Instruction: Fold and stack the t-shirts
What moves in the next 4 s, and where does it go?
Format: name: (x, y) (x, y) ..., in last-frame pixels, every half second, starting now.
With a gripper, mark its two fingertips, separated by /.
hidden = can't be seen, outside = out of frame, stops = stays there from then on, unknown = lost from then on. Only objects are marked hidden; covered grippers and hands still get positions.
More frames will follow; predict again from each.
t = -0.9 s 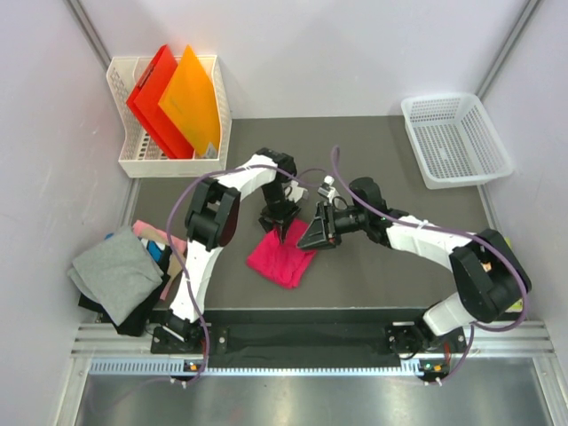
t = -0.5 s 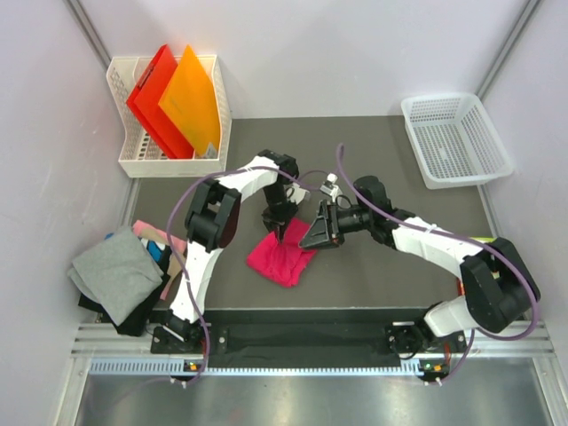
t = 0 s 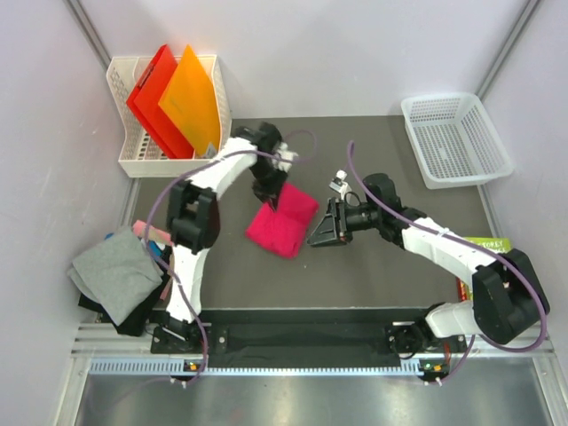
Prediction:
folded red t-shirt: (282, 220) (208, 211) (174, 247) (160, 269) (153, 264) (135, 261) (123, 262) (124, 267) (124, 269)
robot's left gripper: (273, 209)/(275, 210) (193, 201)/(195, 201) (163, 241)/(165, 242) (145, 267)/(148, 268) (135, 256)/(138, 256) (102, 268)/(105, 267) (90, 264)/(113, 257) (71, 228)/(109, 220) (126, 264)/(154, 256)
robot's right gripper: (307, 241)/(311, 243) (314, 240)/(317, 242) (315, 246)/(318, 248) (318, 252)/(321, 254) (319, 255)/(323, 257) (323, 260)/(326, 261) (322, 257)/(326, 259) stops

